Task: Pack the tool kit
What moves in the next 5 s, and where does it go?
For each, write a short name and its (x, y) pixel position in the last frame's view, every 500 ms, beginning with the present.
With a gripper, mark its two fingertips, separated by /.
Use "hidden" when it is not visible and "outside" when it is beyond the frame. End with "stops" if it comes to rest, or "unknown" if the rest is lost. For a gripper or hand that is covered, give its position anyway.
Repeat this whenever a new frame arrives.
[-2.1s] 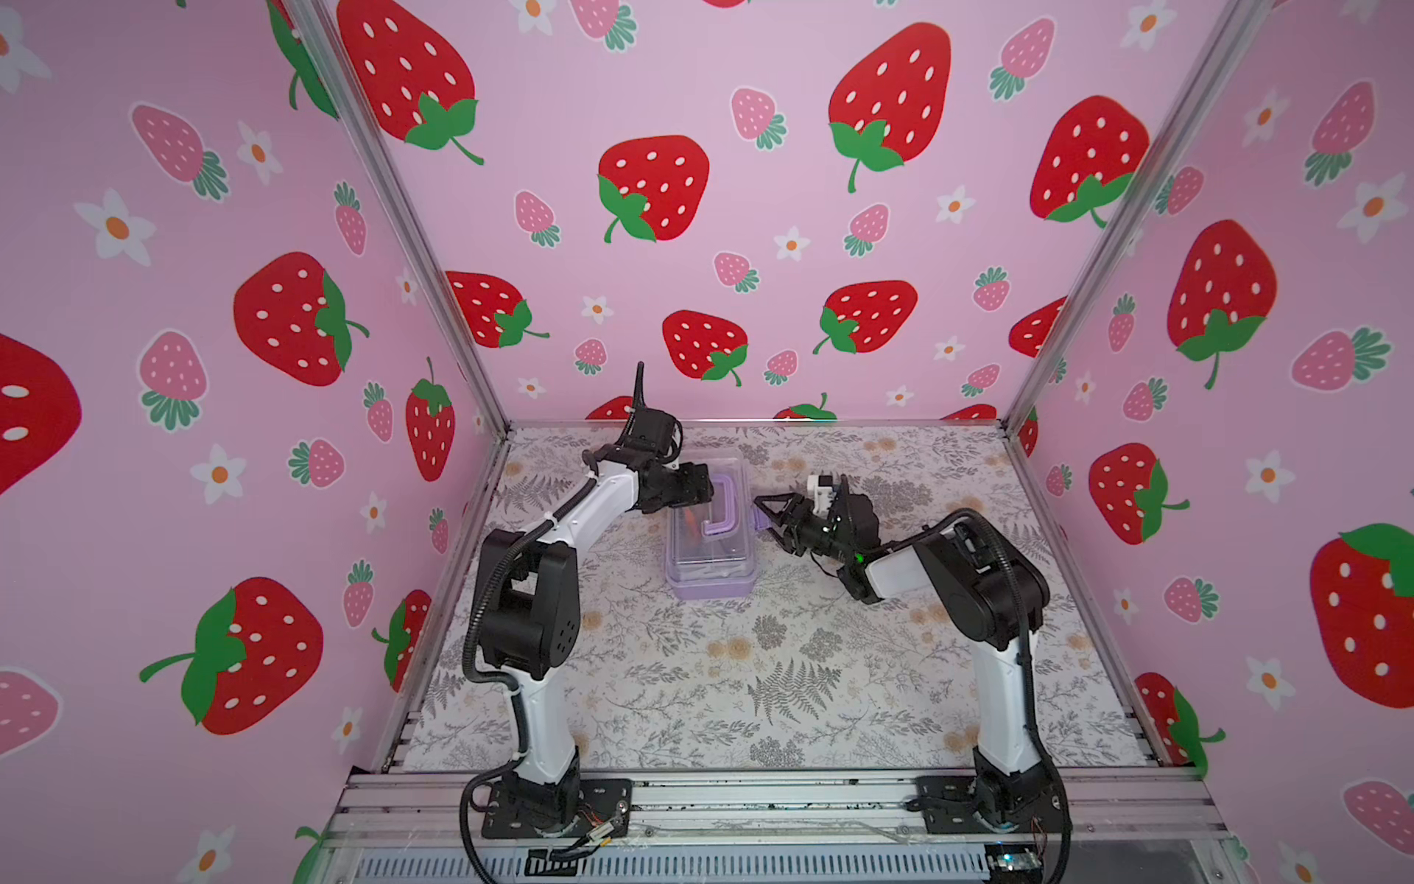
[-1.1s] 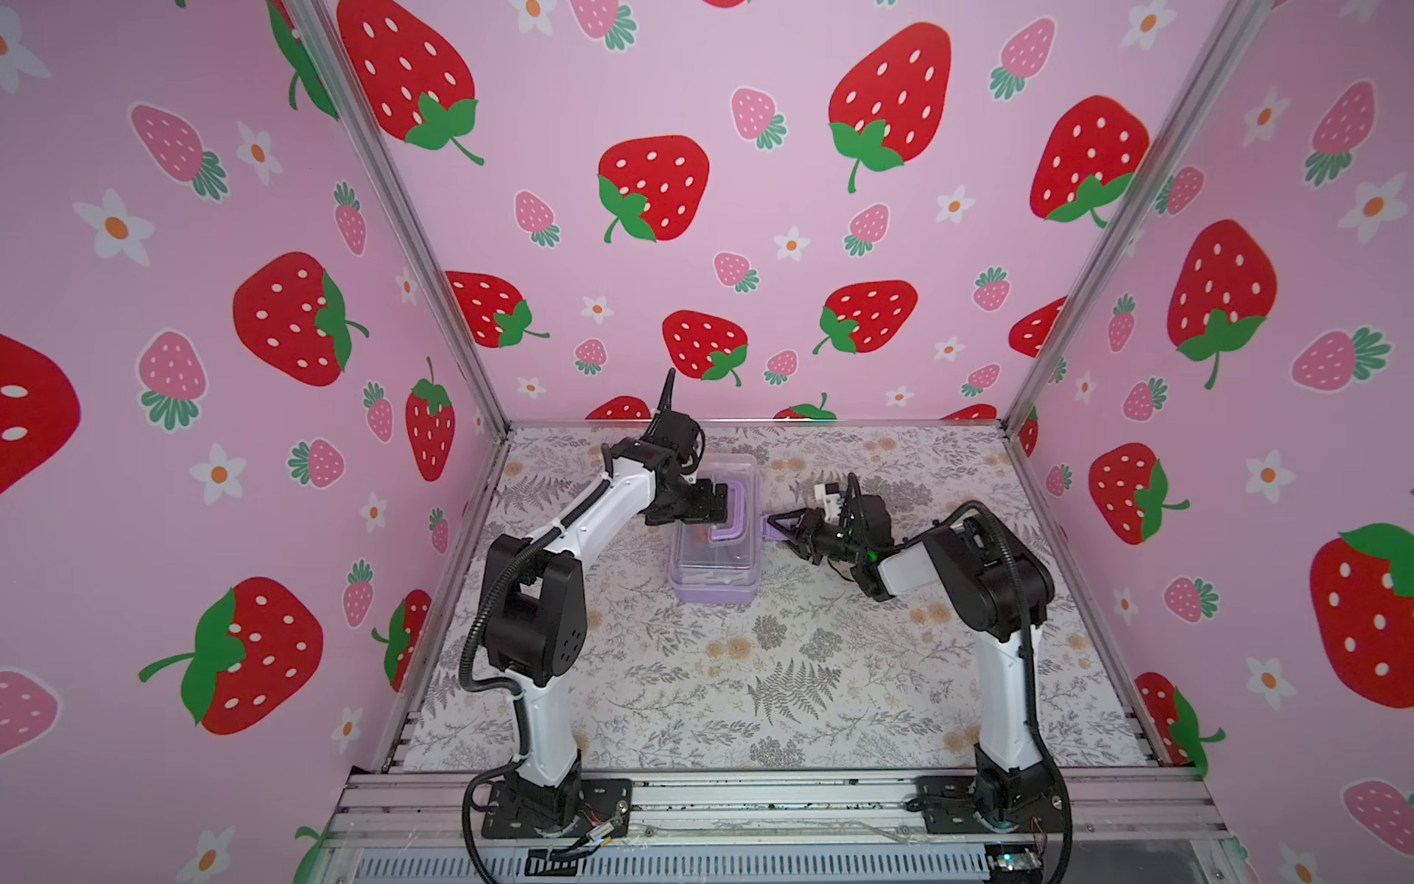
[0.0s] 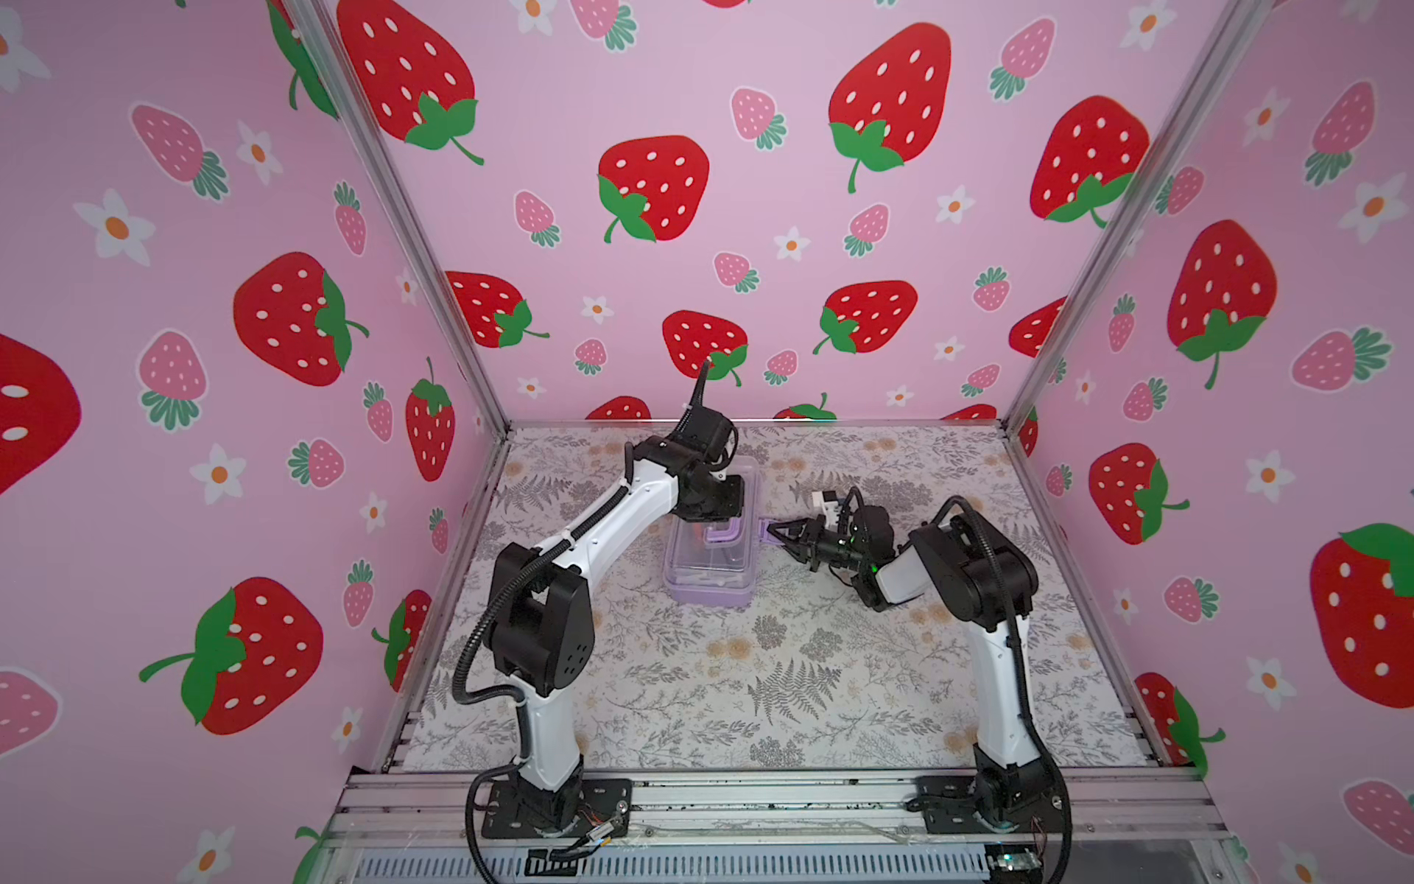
small purple latch: (771, 533) (772, 534) (773, 535) (775, 534) (780, 533) (781, 533) (787, 532) (800, 529) (813, 526) (817, 518) (820, 508)
robot's left gripper: (732, 512)/(733, 512) (729, 512)/(729, 512) (733, 513)/(733, 513) (735, 514)/(736, 514) (739, 514)/(739, 514) (739, 514)/(739, 514) (738, 514)/(740, 514) (744, 516)/(771, 516) (740, 505)/(768, 506) (760, 518)/(801, 525) (776, 518)/(816, 528)
robot's right gripper: (769, 528)/(770, 531) (770, 532)/(770, 536) (771, 534)/(770, 538) (774, 533)/(774, 536) (777, 533)/(777, 536) (779, 535)/(780, 538) (795, 515)/(797, 517) (809, 521)/(812, 523) (807, 524)/(809, 526) (793, 513)/(795, 514) (795, 503)/(796, 504)

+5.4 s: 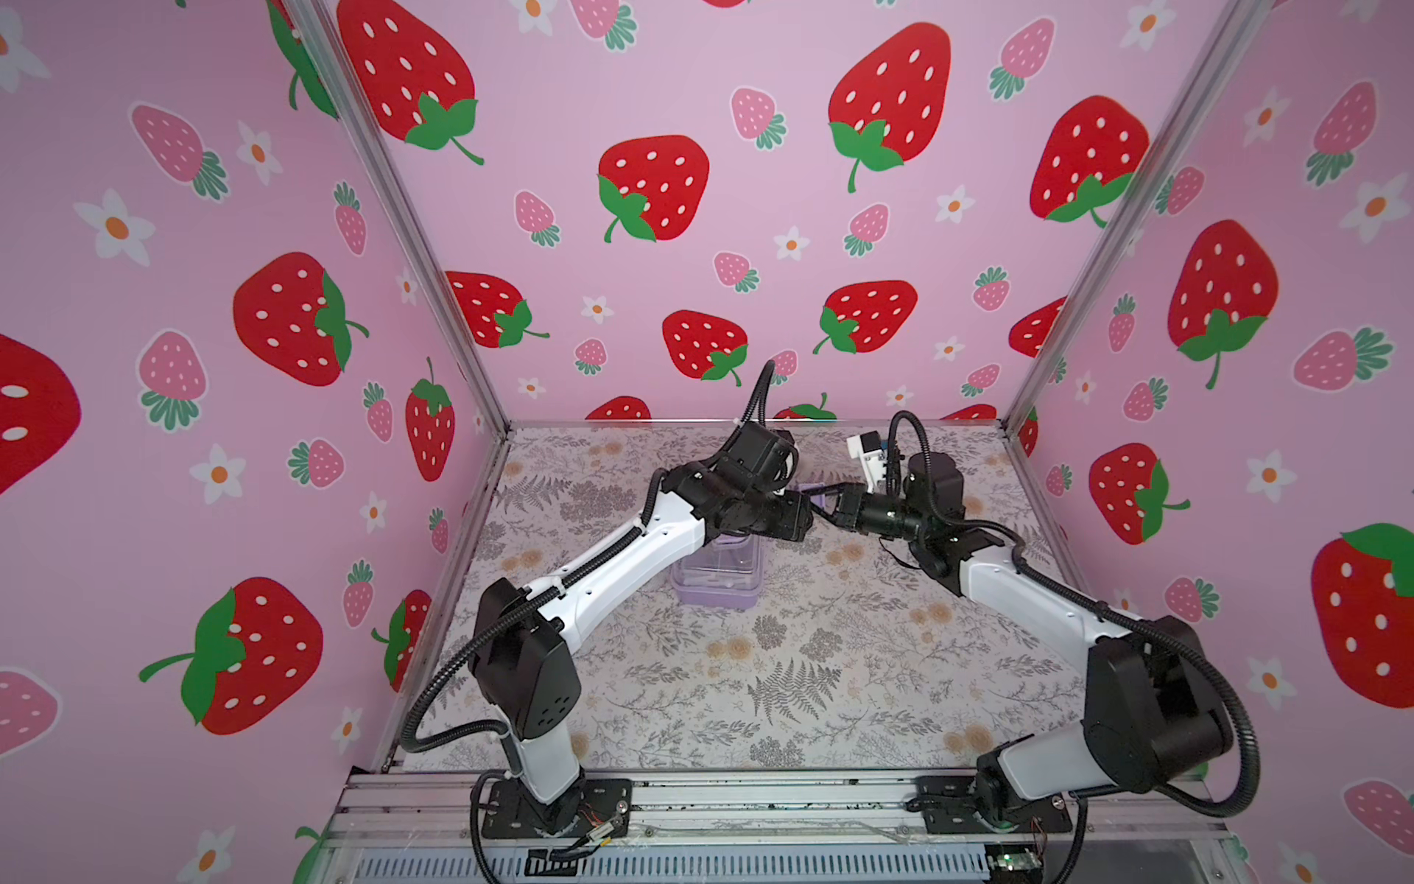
small purple latch: (822, 499) (810, 509) (802, 512) (804, 506) (804, 501) (804, 498) (805, 493) (816, 501) (803, 523) (784, 536) (782, 535)
robot's left gripper: (779, 514)/(811, 519) (765, 487)/(806, 486) (781, 495)/(810, 492) (791, 490)/(798, 489) (793, 482)/(797, 481) (790, 482)/(794, 481) (790, 479)/(793, 478) (750, 479)/(779, 472) (676, 509)/(713, 501) (688, 502)/(704, 499) (740, 500)/(740, 500)
robot's right gripper: (800, 499)/(801, 500) (798, 509)/(799, 510) (796, 506)/(797, 508) (797, 502)/(799, 503) (802, 493)/(802, 495) (806, 492)/(806, 498) (809, 494)/(809, 495) (819, 496)/(820, 497) (807, 543)/(810, 544) (786, 528)/(788, 530) (783, 530)/(785, 532)

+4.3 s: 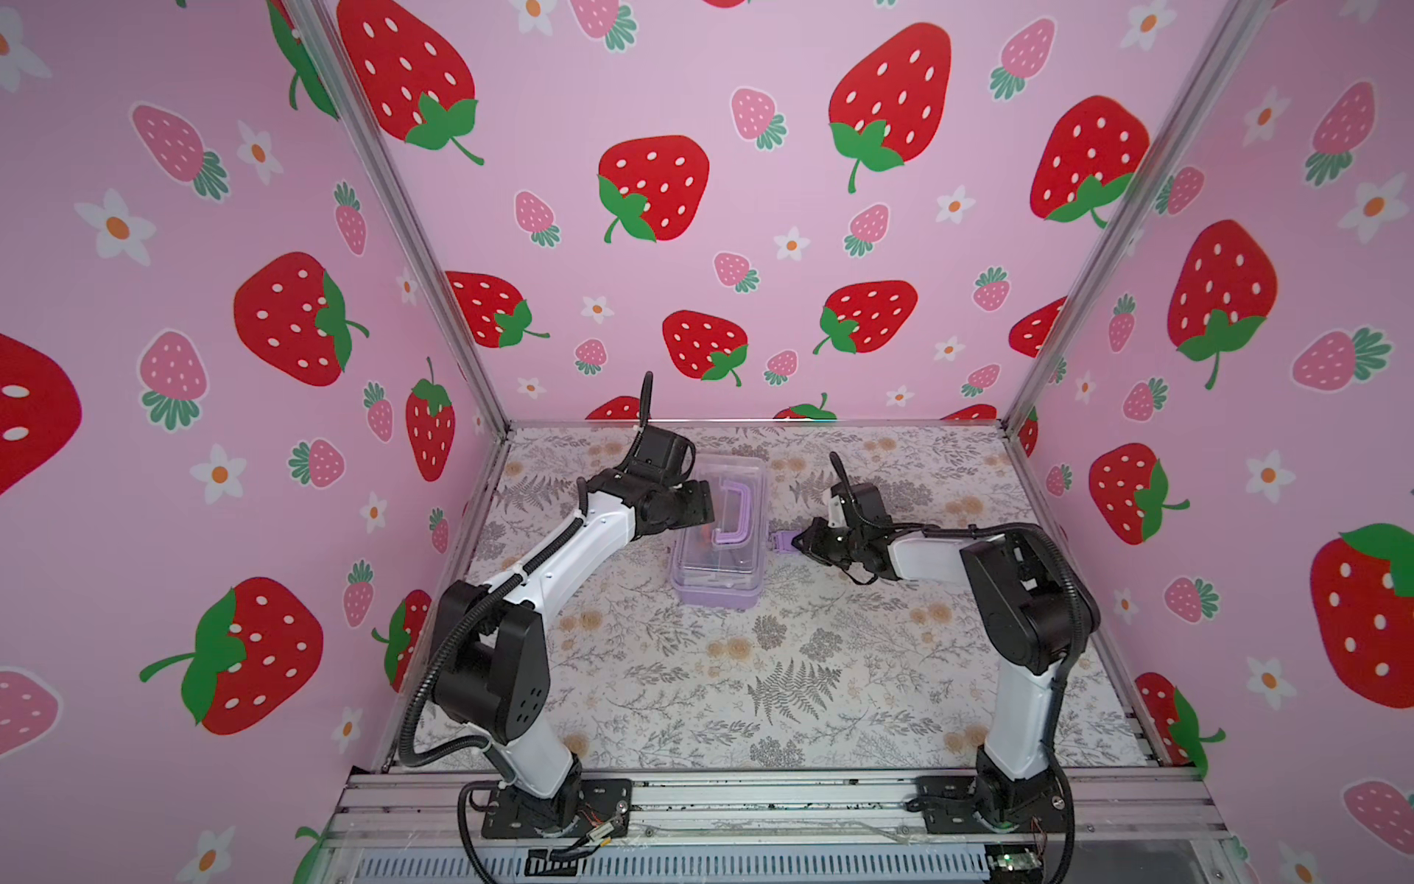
robot's left gripper: (670, 514)/(709, 506) (726, 488)/(727, 488) (743, 511)/(744, 511) (748, 511)/(748, 511) (749, 509)/(749, 509) stops

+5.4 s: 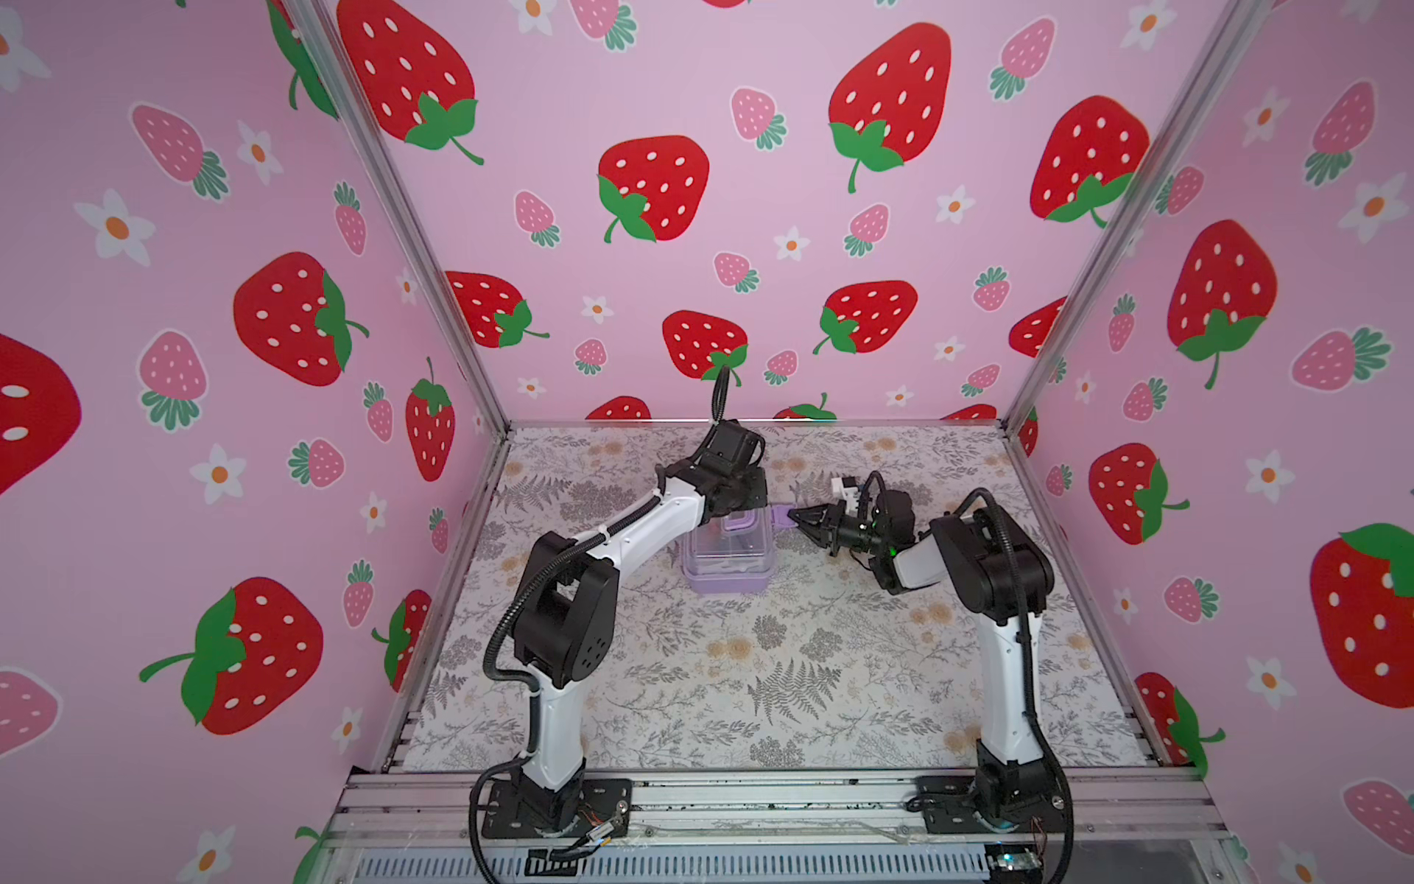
robot's right gripper: (786, 512)/(786, 515) (787, 512)/(787, 516) (784, 511)/(784, 515) (777, 513)/(777, 517) (772, 511)/(776, 518) (761, 482)/(764, 488) (791, 482)/(793, 485) (782, 529)/(787, 535) (774, 515)/(777, 526) stops

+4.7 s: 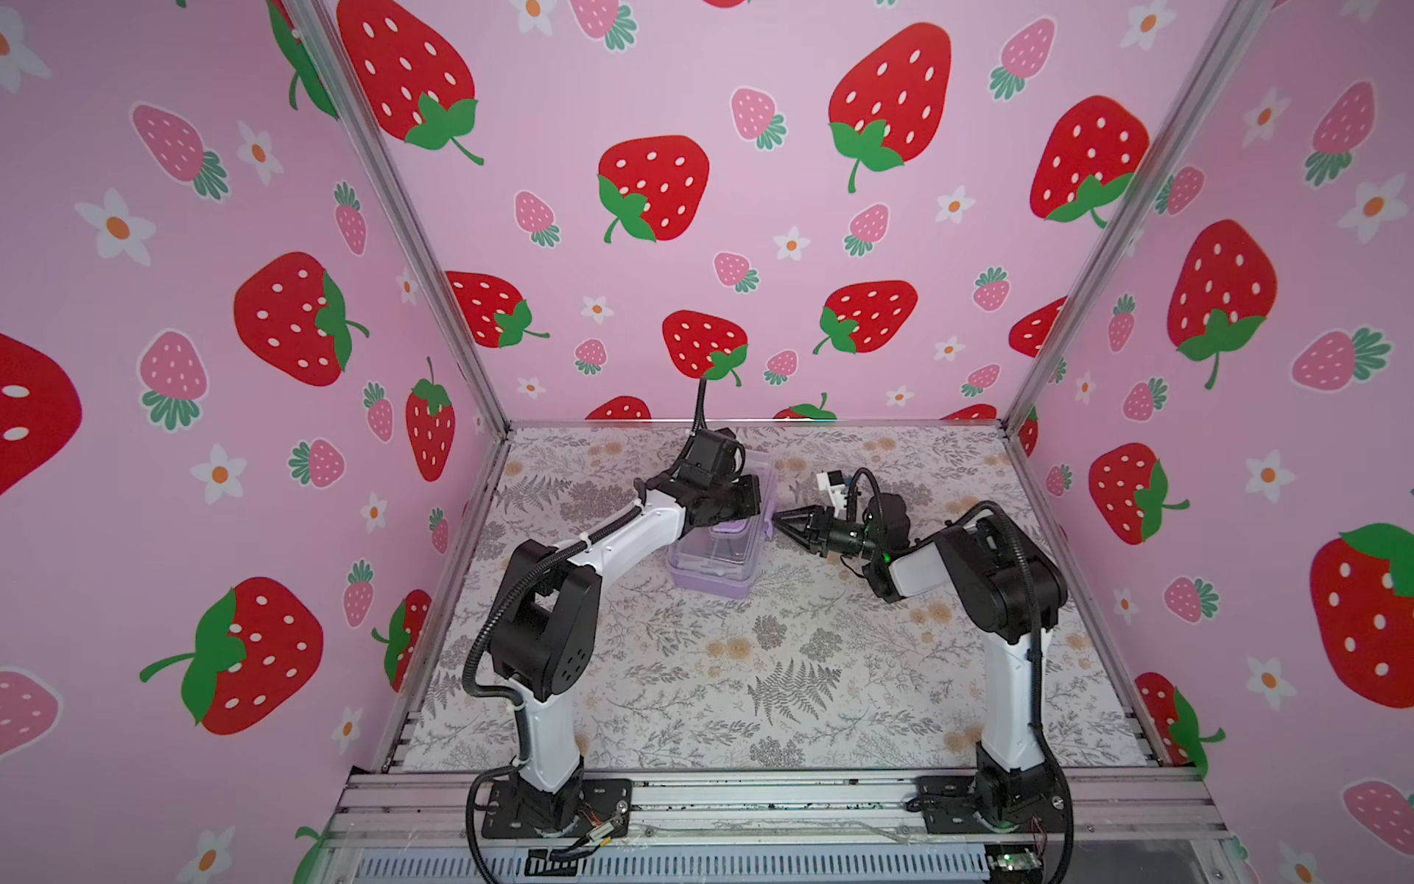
robot's left gripper: (756, 505)/(756, 505) (756, 505)/(757, 505) (756, 505)/(756, 505) (756, 505)/(756, 505) (756, 505)/(756, 505) (756, 505)/(756, 505) (751, 503)/(752, 503) (751, 503)/(751, 503) (740, 521)/(740, 521) (628, 490)/(686, 482) (547, 551)/(607, 543)
robot's right gripper: (773, 517)/(775, 525) (771, 513)/(774, 524) (767, 512)/(771, 524) (767, 517)/(770, 528) (767, 516)/(769, 526) (767, 516)/(769, 526) (764, 525)/(765, 536) (765, 527)/(766, 538) (794, 523)/(798, 533) (851, 469)/(889, 479) (903, 533)/(959, 536)

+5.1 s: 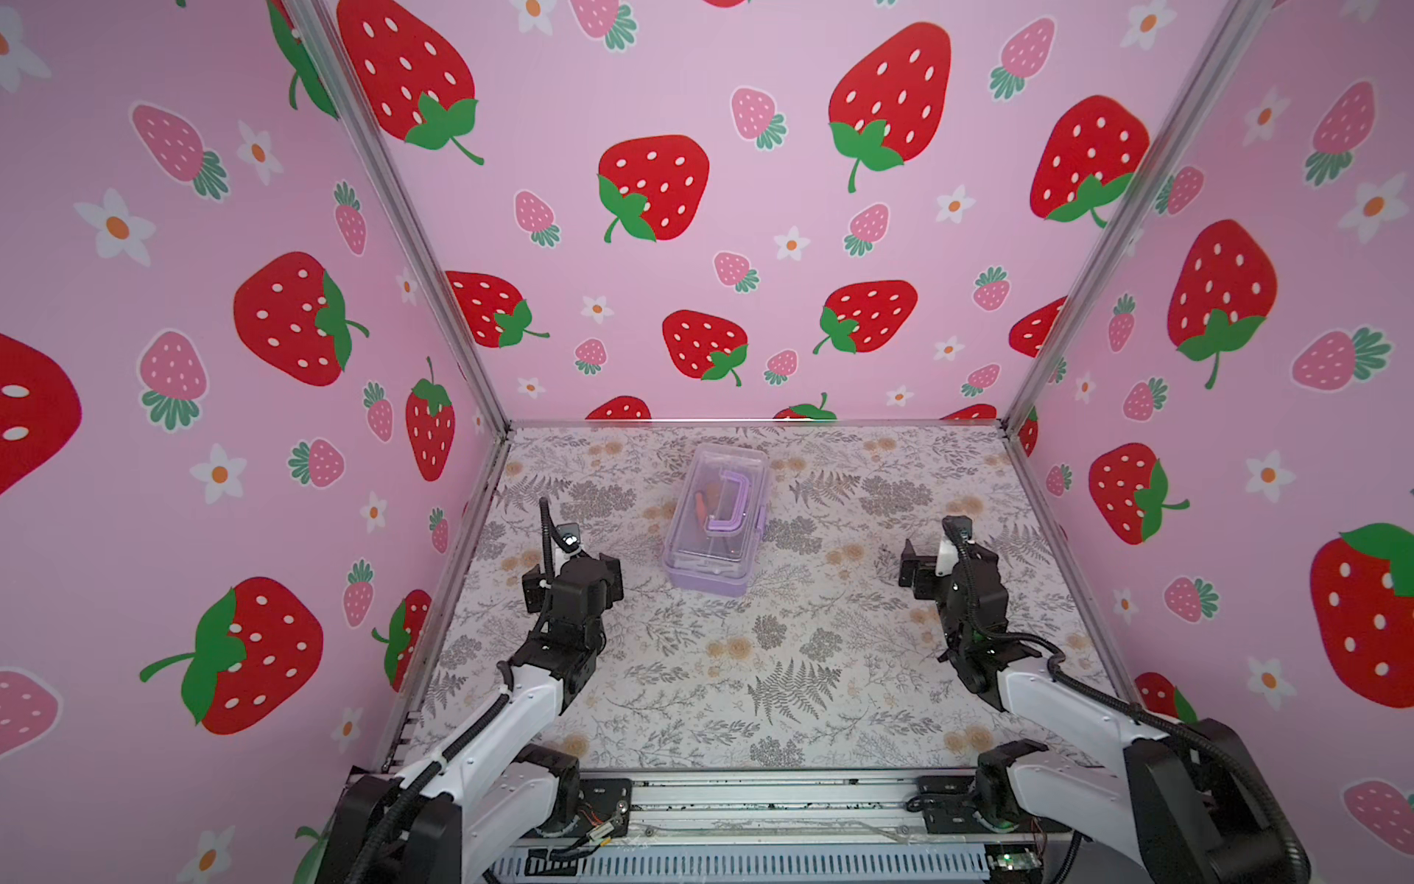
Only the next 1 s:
robot's left gripper: (539, 568)/(597, 558) (551, 563)/(603, 556) (571, 545)/(620, 543)
robot's right gripper: (910, 540)/(967, 544) (941, 537)/(996, 547) (924, 537)/(976, 536)

